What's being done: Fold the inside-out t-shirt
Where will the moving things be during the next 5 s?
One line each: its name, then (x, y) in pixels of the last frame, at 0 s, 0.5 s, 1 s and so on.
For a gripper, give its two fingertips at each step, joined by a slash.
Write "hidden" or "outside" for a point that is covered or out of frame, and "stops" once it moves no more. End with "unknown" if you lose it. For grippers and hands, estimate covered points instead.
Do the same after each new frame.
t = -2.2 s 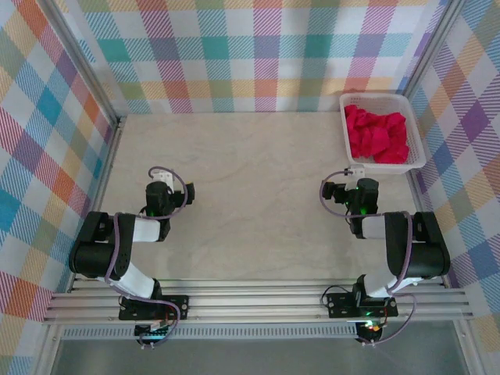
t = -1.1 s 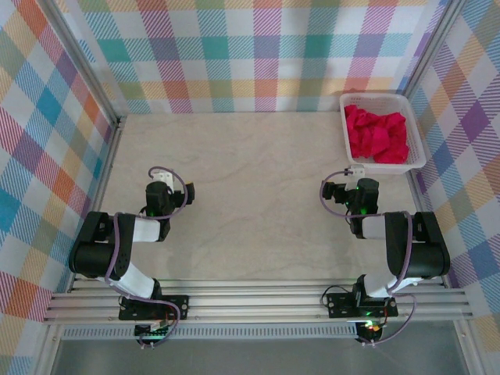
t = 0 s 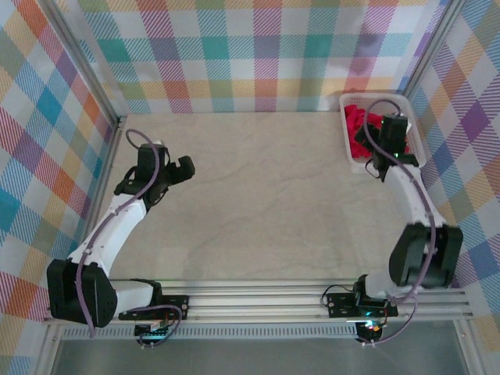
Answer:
red t-shirt: (376, 136) (376, 136) (376, 135) (372, 125) (342, 102) (274, 175) (258, 197) (258, 199) (258, 199) (250, 200) (240, 200)
robot's left gripper: (159, 174)/(186, 164) (143, 186)/(169, 171) (161, 180)/(183, 168) (171, 175)/(190, 166) (177, 173)/(194, 163) (178, 174)/(195, 164) (191, 203)/(208, 195) (172, 215)/(186, 201) (166, 221)/(179, 204) (166, 217)/(178, 200) (160, 208)/(171, 190)
robot's right gripper: (367, 132)/(388, 146) (370, 131)/(386, 145) (375, 137)/(375, 137) (369, 99)/(369, 99) outside (258, 69)/(264, 74) (268, 136)/(288, 145) (238, 184)/(255, 185) (216, 210)/(229, 207) (200, 139)/(200, 139) (241, 89)/(241, 89)

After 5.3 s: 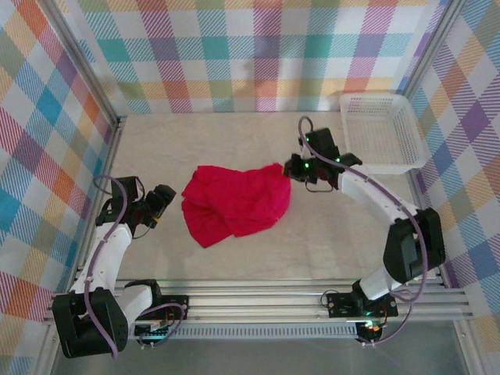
red t-shirt: (234, 201) (235, 201) (236, 202) (244, 172) (236, 157) (225, 156) (244, 193) (248, 201) (253, 185) (259, 165) (259, 165)
robot's left gripper: (162, 212)/(173, 195) (189, 218)/(203, 206) (220, 197)/(220, 197) (179, 119)/(179, 118) (169, 120)/(169, 119) (126, 97)/(126, 97) (205, 138)/(217, 135) (175, 186)/(194, 180) (190, 203)/(203, 197) (189, 161)/(202, 155) (170, 204)/(176, 198)
robot's right gripper: (284, 170)/(284, 170) (290, 175)/(291, 175) (290, 176)/(291, 176) (322, 148)/(322, 148) (323, 155)/(324, 155) (326, 134)/(327, 134) (325, 169)/(328, 170) (309, 178)/(327, 186) (292, 192)/(308, 202) (293, 160)/(309, 169) (295, 170)/(311, 178)

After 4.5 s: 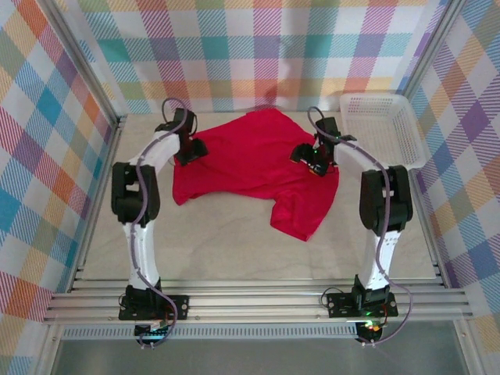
robot's left gripper: (189, 161)/(202, 154) (170, 203)/(175, 198) (177, 203)/(178, 202) (156, 142)/(156, 142) (162, 161)/(162, 161) (165, 160)/(165, 160) (175, 175)/(183, 168) (162, 173)/(170, 167) (171, 182)/(177, 175) (168, 175)/(168, 174) (157, 179)/(157, 179)
robot's right gripper: (293, 160)/(309, 169) (294, 170)/(310, 177) (295, 181)/(311, 189) (302, 203)/(319, 210) (302, 201)/(318, 209) (303, 184)/(318, 192) (298, 184)/(313, 191) (294, 185)/(309, 193) (294, 185)/(308, 192) (292, 195)/(307, 201) (284, 234)/(300, 237)

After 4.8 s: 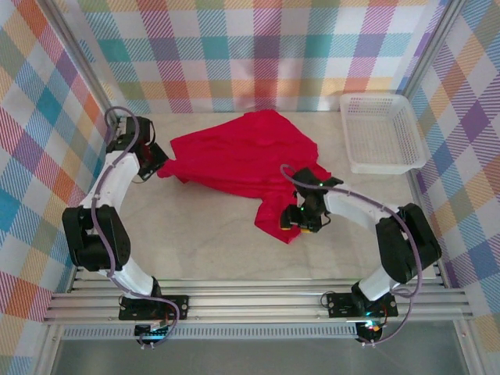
red t-shirt: (254, 166) (254, 166) (244, 160) (245, 154) (245, 148) (243, 155) (237, 199) (246, 207) (245, 187) stops
robot's left gripper: (156, 166)/(157, 166) (158, 183)/(158, 183) (148, 147)/(148, 147) (131, 114)/(131, 114) (131, 107)/(131, 107) (23, 89)/(23, 89) (108, 78)/(108, 77) (164, 139)/(165, 139) (151, 136)/(168, 124) (191, 182)/(207, 172) (174, 207)/(191, 196)
robot's right gripper: (285, 227)/(301, 229) (281, 234)/(292, 236) (295, 176)/(295, 177) (367, 103)/(368, 103) (362, 95)/(362, 95) (439, 101)/(439, 101) (367, 54)/(367, 54) (310, 106)/(311, 106) (295, 99)/(314, 109) (282, 180)/(300, 190) (297, 203)/(318, 213)

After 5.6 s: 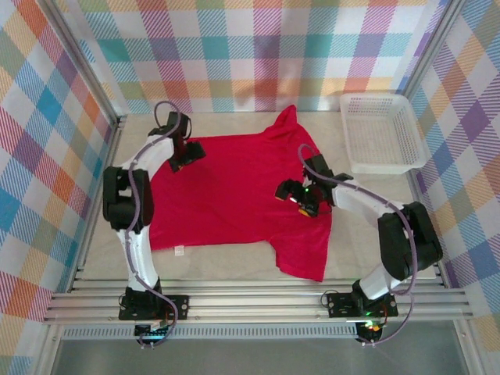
red t-shirt: (241, 193) (231, 184) (248, 189) (255, 191) (256, 191) (258, 199) stops
robot's left gripper: (182, 166)/(199, 157) (171, 192)/(188, 183) (227, 219)/(244, 210) (236, 174)/(255, 167) (212, 201)/(228, 193) (191, 226)/(209, 219) (196, 166)/(212, 159) (203, 135)/(215, 130) (191, 145)/(191, 145) (169, 160)/(175, 156) (190, 148)/(199, 143)
robot's right gripper: (280, 196)/(299, 208) (280, 170)/(298, 184) (266, 133)/(283, 144) (281, 138)/(302, 148) (268, 189)/(286, 202) (291, 196)/(309, 210) (282, 170)/(300, 182) (255, 169)/(271, 178) (273, 187)/(288, 195) (282, 187)/(296, 195) (281, 187)/(296, 195)

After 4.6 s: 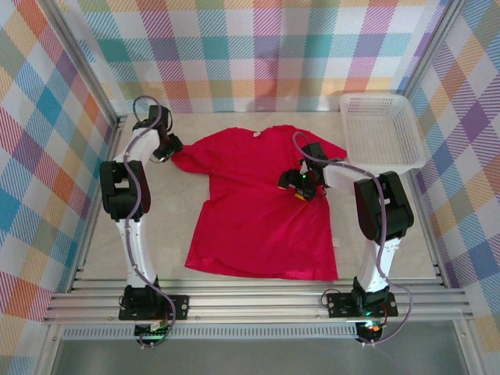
robot's left gripper: (170, 156)/(178, 151) (194, 154)/(203, 148) (197, 143)/(197, 142) (187, 164)/(187, 164) (173, 191)/(186, 185) (206, 164)/(215, 159) (211, 136)/(216, 131) (209, 134)/(216, 127) (201, 187)/(210, 182) (221, 211)/(227, 207) (206, 231)/(214, 226)
robot's right gripper: (282, 187)/(297, 195) (281, 187)/(296, 195) (281, 187)/(295, 195) (281, 187)/(295, 195) (278, 191)/(293, 200) (264, 197)/(280, 204) (260, 216)/(277, 222) (245, 178)/(263, 182) (229, 153)/(244, 158) (223, 152)/(237, 159) (222, 145)/(235, 152)

